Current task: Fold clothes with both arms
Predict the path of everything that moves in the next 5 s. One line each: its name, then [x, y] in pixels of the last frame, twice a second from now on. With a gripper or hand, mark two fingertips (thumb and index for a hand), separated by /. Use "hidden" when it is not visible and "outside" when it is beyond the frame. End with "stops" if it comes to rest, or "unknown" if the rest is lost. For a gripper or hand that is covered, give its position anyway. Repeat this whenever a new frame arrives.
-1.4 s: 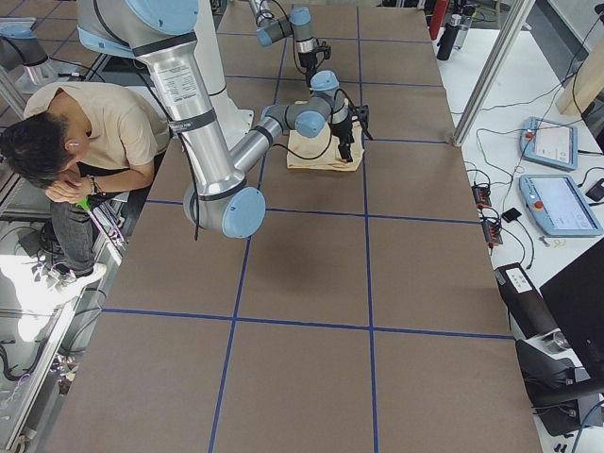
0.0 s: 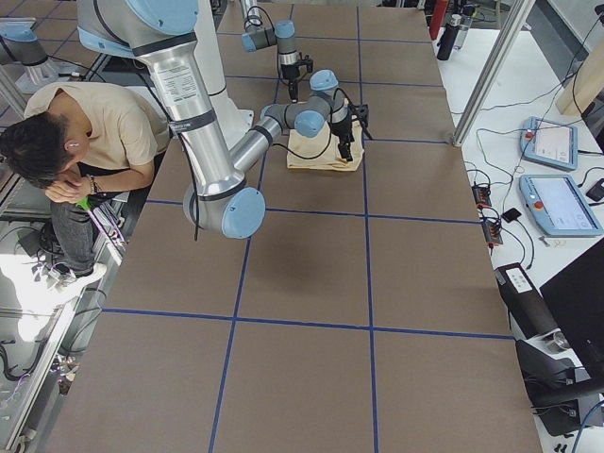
pale yellow shirt: [326, 138] [326, 138] [324, 136] [342, 128] [360, 120] [366, 118] stops
robot's left gripper: [296, 105]/[295, 108] [297, 105]/[297, 105] [311, 98]/[311, 98] [344, 88]/[344, 88] [389, 96]/[389, 96] [406, 95]/[406, 95] [411, 82]/[410, 86] [407, 72]/[402, 84] stops
robot's right gripper: [351, 143]/[350, 161] [351, 144]/[350, 161] [351, 144]/[349, 161] [350, 144]/[348, 161] [349, 143]/[347, 161] [348, 142]/[347, 159] [348, 137]/[346, 155] [353, 124]/[348, 140] [347, 124]/[340, 137] [343, 130]/[339, 138] [338, 133]/[337, 138]

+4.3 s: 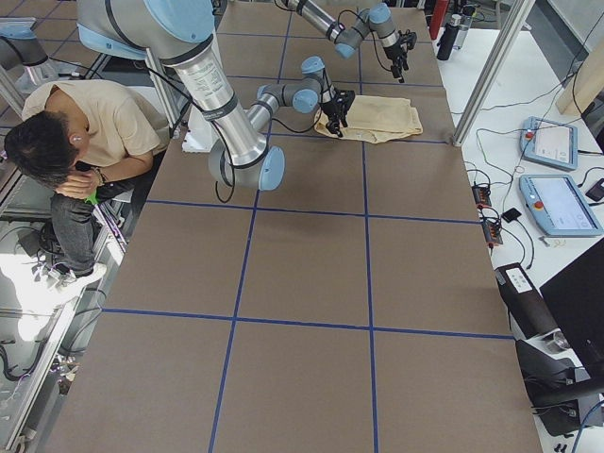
pale yellow shirt: [369, 118] [369, 118] [368, 119] [363, 123] [358, 127] [354, 130] stops
robot's right gripper: [345, 128]/[340, 138] [340, 132]/[337, 138] [337, 136]/[337, 136] [333, 141]/[333, 141] [325, 147]/[325, 148] [324, 135]/[323, 144] [320, 124]/[324, 136] [315, 129]/[318, 135] [309, 131]/[312, 137] [311, 135]/[311, 135] [308, 142]/[308, 142]

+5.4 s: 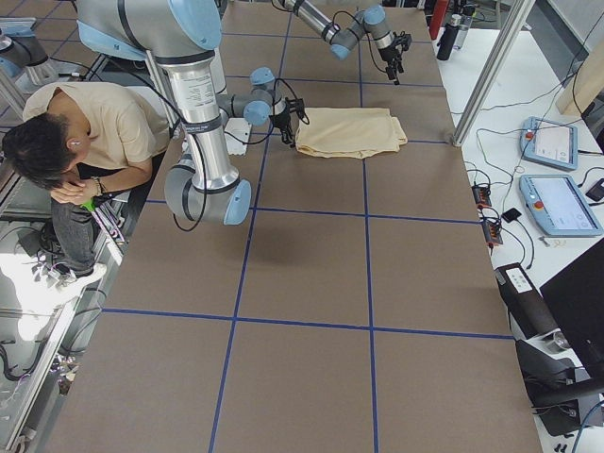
robot's left gripper: [401, 74]/[397, 85] [397, 76]/[393, 86] [371, 79]/[367, 85] [329, 93]/[327, 99] [304, 104]/[303, 110] [301, 109]/[301, 114] stops
robot's right gripper: [294, 145]/[294, 147] [306, 135]/[305, 146] [331, 129]/[331, 146] [334, 143]/[336, 162] [334, 146]/[336, 165] [334, 146]/[336, 165] [334, 146]/[336, 165] [334, 145]/[336, 164] [334, 145]/[336, 164] [334, 141]/[334, 160] [333, 134]/[329, 150]

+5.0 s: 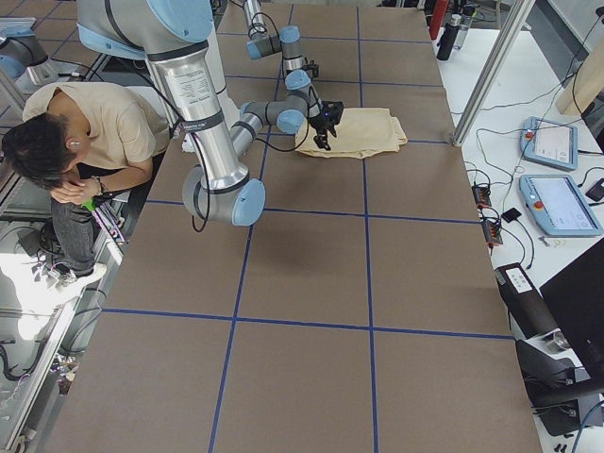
pale yellow shirt: [348, 132] [348, 132] [348, 132] [348, 132] [348, 132] [348, 132] [348, 132] [348, 132] [348, 131] [345, 130] [329, 129]
robot's left gripper: [302, 113]/[302, 114] [302, 113]/[302, 114] [302, 113]/[302, 114] [302, 113]/[302, 114] [302, 113]/[302, 114] [302, 113]/[302, 114] [302, 113]/[302, 114] [302, 114]/[302, 114] [302, 114]/[302, 114] [300, 108]/[300, 108] [290, 88]/[290, 88]
robot's right gripper: [333, 134]/[329, 150] [327, 140]/[323, 153] [322, 143]/[318, 155] [320, 146]/[318, 152] [319, 148]/[317, 154] [316, 149]/[314, 155] [315, 151]/[313, 154] [314, 152]/[313, 156] [313, 154]/[313, 154] [310, 142]/[310, 142] [287, 125]/[286, 126]

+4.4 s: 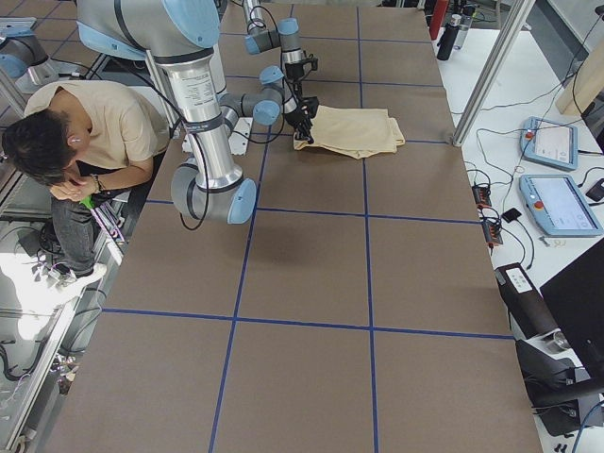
pale yellow shirt: [347, 130] [332, 129] [316, 127] [324, 131] [331, 135] [334, 136] stops
robot's left gripper: [301, 110]/[301, 110] [292, 92]/[292, 92] [282, 82]/[282, 82] [306, 94]/[306, 94] [330, 98]/[330, 98] [344, 103]/[344, 103] [347, 102]/[347, 107] [351, 90]/[349, 99] stops
robot's right gripper: [312, 144]/[312, 145] [290, 128]/[290, 128] [283, 123]/[283, 123] [305, 135]/[305, 135] [327, 143]/[326, 143] [337, 150]/[337, 151] [347, 142]/[346, 149] [342, 125]/[340, 140] [327, 133]/[330, 142] [330, 138]/[333, 143] [342, 141]/[342, 141]

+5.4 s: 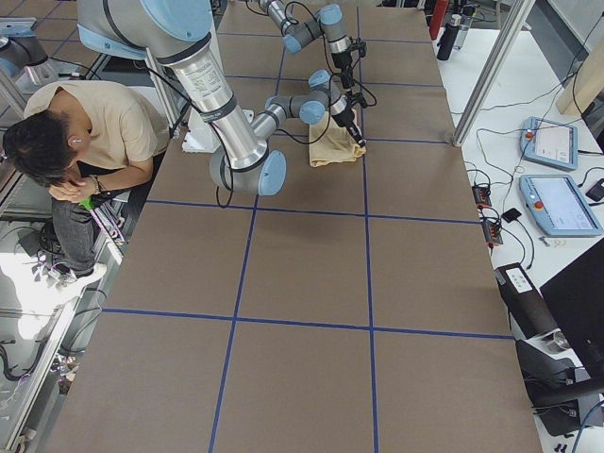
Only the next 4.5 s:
hand on the left: [71, 189]/[79, 201] [71, 189]/[79, 201] [71, 189]/[79, 201] [71, 188]/[79, 200] [76, 183]/[81, 195] [85, 176]/[84, 186] [97, 165]/[93, 174] [118, 145]/[113, 154] [122, 143]/[116, 151] [122, 143]/[117, 151]
hand on the right: [61, 180]/[49, 189] [61, 180]/[49, 189] [61, 180]/[49, 189] [61, 180]/[49, 189] [67, 176]/[55, 186] [76, 171]/[66, 182] [87, 162]/[79, 173] [105, 144]/[98, 153] [108, 141]/[100, 150] [108, 141]/[101, 149]
robot's left gripper: [352, 88]/[350, 97] [351, 87]/[349, 96] [346, 69]/[342, 78] [346, 33]/[339, 43] outside/[342, 2] outside outside outside outside outside
robot's right gripper: [362, 145]/[363, 146] [369, 131]/[374, 141] [374, 133]/[378, 148] [357, 166]/[365, 185] [330, 247]/[339, 274] [301, 301]/[305, 335] [309, 284]/[311, 318] [312, 280]/[312, 312] [309, 285]/[309, 317] [307, 286]/[307, 318]

